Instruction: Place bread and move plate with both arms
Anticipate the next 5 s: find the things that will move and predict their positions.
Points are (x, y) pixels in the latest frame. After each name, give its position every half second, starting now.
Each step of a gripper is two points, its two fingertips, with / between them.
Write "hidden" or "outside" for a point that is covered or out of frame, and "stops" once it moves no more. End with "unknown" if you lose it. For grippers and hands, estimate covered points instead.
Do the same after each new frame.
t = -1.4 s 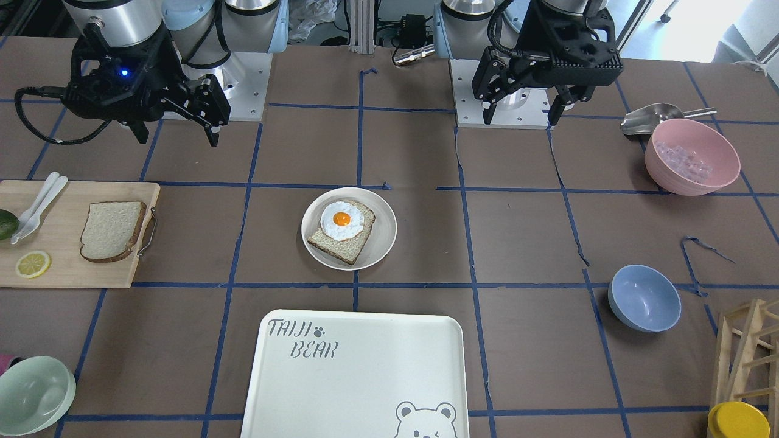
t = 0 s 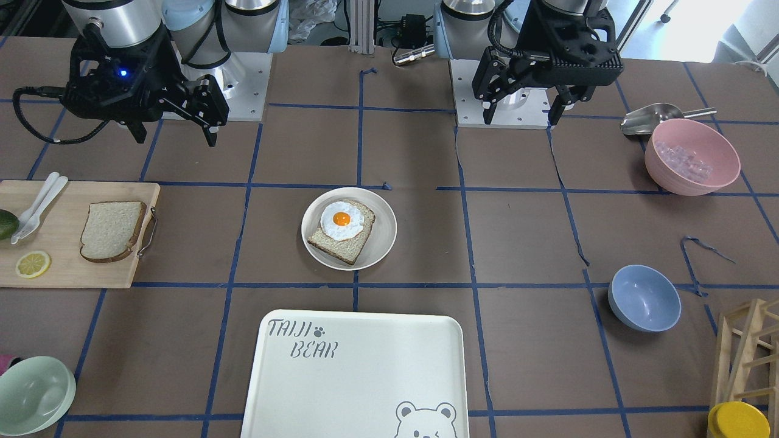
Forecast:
robot's right gripper: (212, 142)/(147, 140) (211, 143)/(146, 140) (211, 142)/(146, 139) (211, 141)/(147, 139) (212, 141)/(147, 139) (211, 142)/(146, 140) (208, 145)/(143, 143) (160, 168)/(100, 159) (132, 196)/(76, 182) (124, 222)/(79, 203) (135, 237)/(107, 221)

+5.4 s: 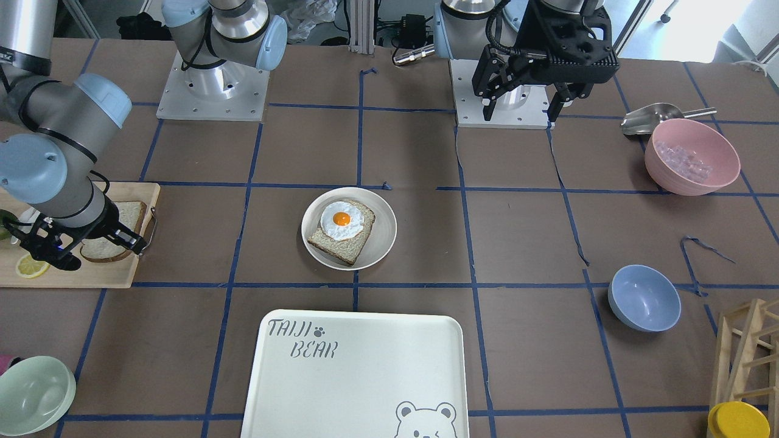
plain bread slice: (112, 230) (112, 230) (112, 230) (113, 230) (114, 230) (109, 221) (105, 212) (156, 204) (261, 197) (315, 202) (340, 206)
robot's right gripper: (137, 248)/(111, 233) (137, 255)/(113, 241) (135, 255)/(114, 243) (135, 254)/(116, 243) (129, 251)/(122, 247) (120, 247)/(118, 245) (102, 231)/(99, 229) (139, 220)/(136, 217) (266, 207)/(263, 205) (329, 211)/(327, 208) (340, 215)/(338, 212)

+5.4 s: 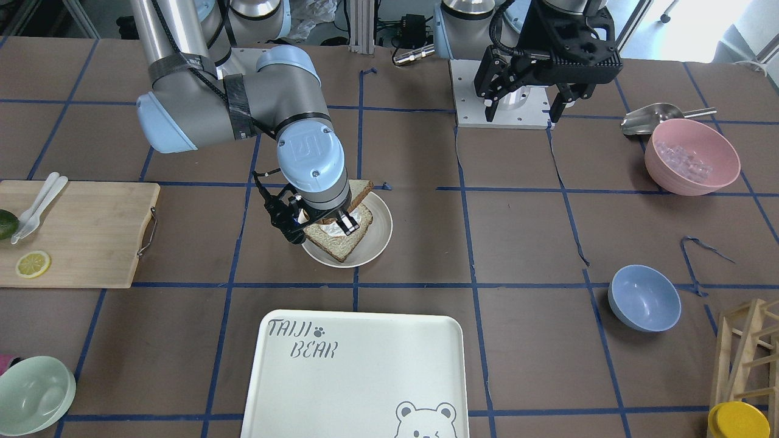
plain bread slice: (338, 204) (339, 218) (338, 219) (337, 219) (337, 219) (337, 219) (337, 219) (337, 219) (338, 219) (341, 222) (345, 224)
robot's left gripper: (550, 118)/(492, 118) (550, 119)/(492, 118) (551, 119)/(492, 118) (550, 118)/(492, 118) (546, 134)/(490, 134) (512, 176)/(462, 176) (453, 199)/(410, 203) (426, 206)/(387, 212) (415, 213)/(381, 218) (405, 219)/(385, 222) (396, 221)/(393, 221)
robot's right gripper: (338, 214)/(336, 211) (342, 229)/(339, 225) (344, 245)/(325, 221) (319, 253)/(284, 223) (274, 248)/(226, 230) (255, 212)/(199, 205) (261, 175)/(202, 179) (227, 175)/(166, 176) (217, 163)/(156, 163) (217, 152)/(155, 153) (218, 149)/(155, 150)

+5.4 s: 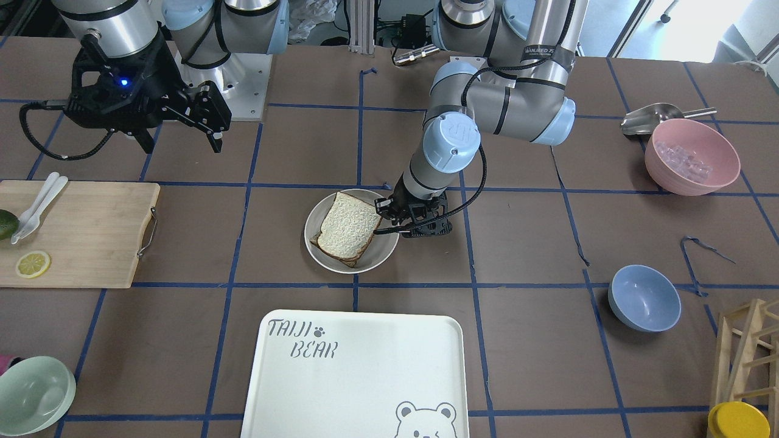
plain bread slice: (348, 226) (349, 240) (346, 284) (347, 322) (357, 347) (366, 373) stops
round white plate: (352, 231) (353, 245) (349, 290) (350, 328) (356, 352) (362, 376) stops
bread slice topped with egg: (344, 235) (346, 249) (340, 294) (341, 332) (350, 357) (360, 381) stops
robot's left gripper: (396, 221)/(394, 221) (399, 229)/(397, 229) (401, 267)/(400, 267) (403, 324)/(401, 324) (413, 350)/(411, 351) (415, 353)/(413, 354) (435, 323)/(410, 332) (455, 240)/(417, 247) (505, 156)/(450, 157) (549, 148)/(488, 142) (550, 161)/(489, 157)

